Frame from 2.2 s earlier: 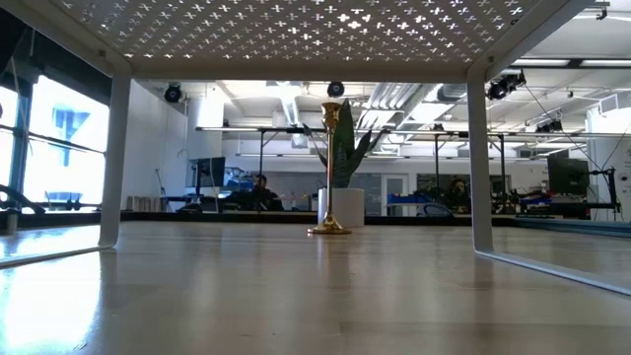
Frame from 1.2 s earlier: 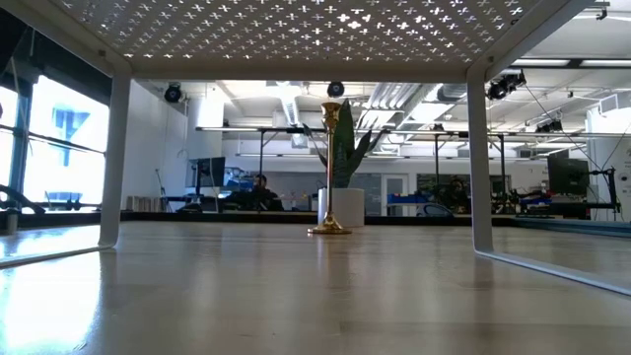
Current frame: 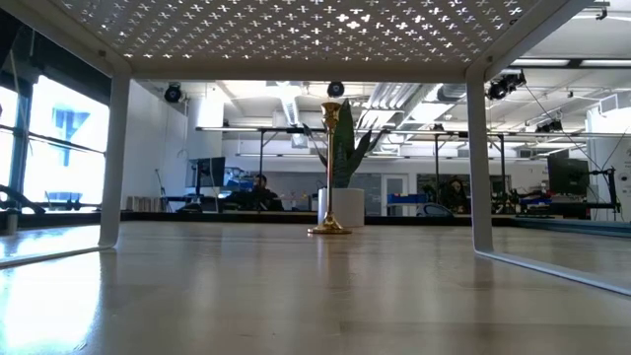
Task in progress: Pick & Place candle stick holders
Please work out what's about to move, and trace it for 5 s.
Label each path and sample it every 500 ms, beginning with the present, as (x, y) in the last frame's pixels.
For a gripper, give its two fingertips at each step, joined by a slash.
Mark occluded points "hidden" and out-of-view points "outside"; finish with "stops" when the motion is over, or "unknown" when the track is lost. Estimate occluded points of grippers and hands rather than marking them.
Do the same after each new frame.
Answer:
left gripper: outside outside outside outside outside outside outside outside (138, 85)/(134, 81) (136, 101)/(132, 97) (133, 113)/(130, 108)
right gripper: outside outside outside outside outside outside outside (340, 103)/(344, 104) (333, 97)/(339, 98) (329, 95)/(337, 98) (333, 109)/(334, 109)

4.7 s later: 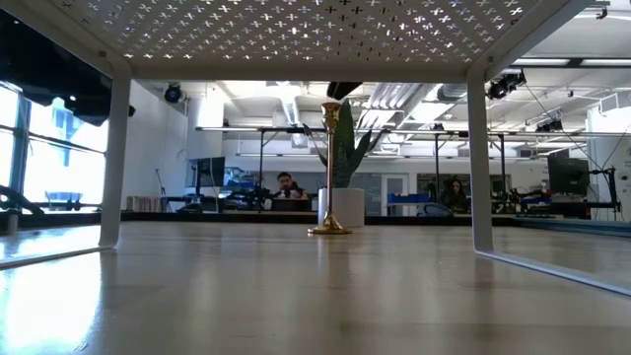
tall gold candlestick holder: (330, 169) (332, 169) (346, 128) (359, 88) (373, 47) hidden hidden hidden hidden hidden hidden
left gripper: (134, 112)/(131, 107) (132, 113)/(129, 108) (130, 109)/(127, 104) (128, 105)/(125, 100) (126, 101)/(123, 96) (132, 96)/(129, 91) (137, 91)/(135, 86) stops
right gripper: (328, 96)/(337, 100) (336, 118)/(332, 115) outside outside outside outside outside outside outside outside outside

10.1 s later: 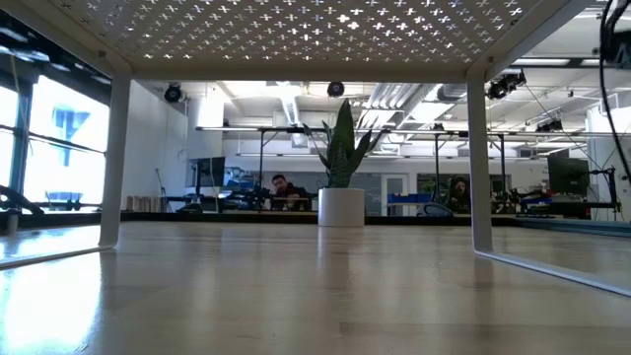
left gripper: outside (118, 73)/(115, 68) (123, 76)/(120, 71) (132, 81)/(129, 76) (139, 83)/(136, 78) (148, 89)/(146, 83) (158, 103)/(156, 96) (160, 114)/(158, 107) (158, 110)/(156, 103) (156, 96)/(153, 90) (155, 87)/(152, 81)
right gripper: outside outside (527, 54)/(513, 35) (525, 68)/(511, 46) (522, 93)/(509, 63) (520, 111)/(506, 78) (520, 118)/(503, 90) stops

